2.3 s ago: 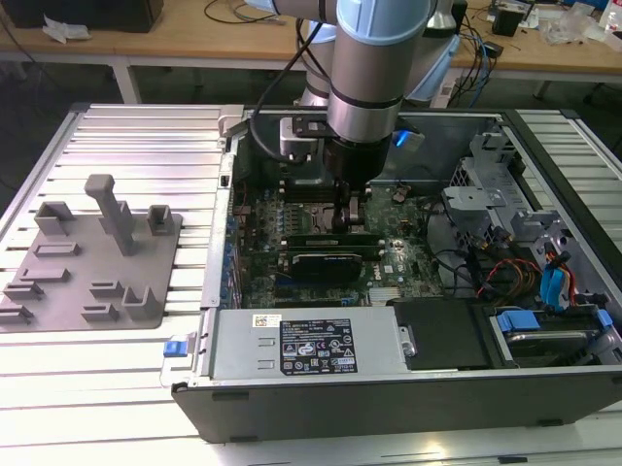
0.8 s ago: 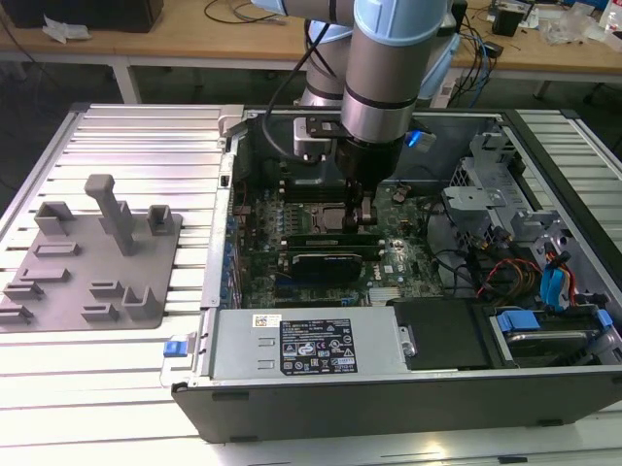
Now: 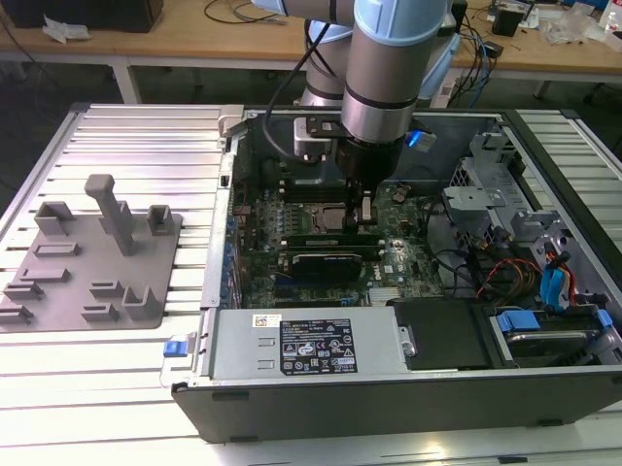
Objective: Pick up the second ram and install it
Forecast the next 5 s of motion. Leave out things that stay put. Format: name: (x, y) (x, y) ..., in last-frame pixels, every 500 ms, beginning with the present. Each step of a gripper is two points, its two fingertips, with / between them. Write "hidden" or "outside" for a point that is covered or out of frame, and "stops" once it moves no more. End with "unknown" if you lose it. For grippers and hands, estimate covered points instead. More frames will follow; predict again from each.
gripper: (346, 241)/(346, 241) (346, 241)/(346, 241) (349, 241)/(349, 241) (350, 241)/(350, 241) (354, 241)/(354, 241) (363, 241)/(363, 241) (367, 241)/(367, 241) (367, 243)/(367, 243) (367, 244)/(367, 244) (367, 245)/(367, 245) (368, 239)/(368, 239)

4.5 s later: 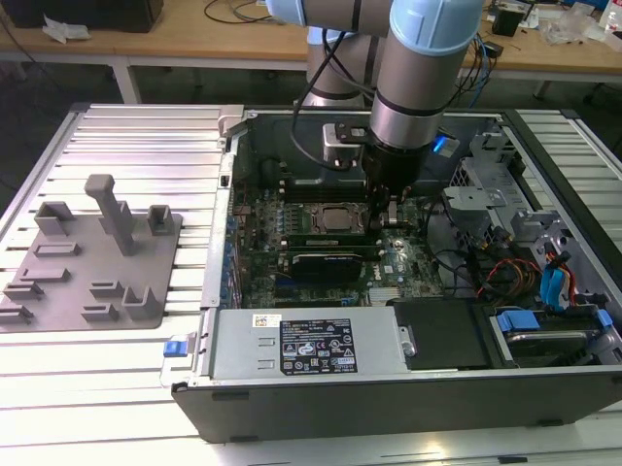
gripper: (367, 245)/(367, 245) (368, 239)/(368, 239) (369, 235)/(369, 235) (368, 235)/(368, 235) (363, 235)/(363, 235) (356, 236)/(356, 236) (347, 236)/(347, 236) (337, 236)/(337, 236) (326, 236)/(326, 236) (314, 238)/(314, 238) (309, 240)/(309, 240)

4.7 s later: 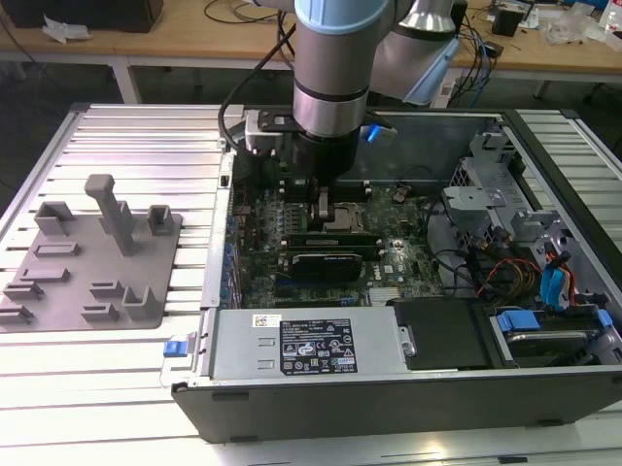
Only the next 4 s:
gripper: (311, 239)/(311, 239) (309, 240)/(309, 240) (309, 243)/(309, 243) (309, 244)/(309, 244) (309, 245)/(309, 245) (309, 245)/(309, 245) (309, 246)/(309, 246) (310, 235)/(310, 235) (330, 235)/(330, 235)

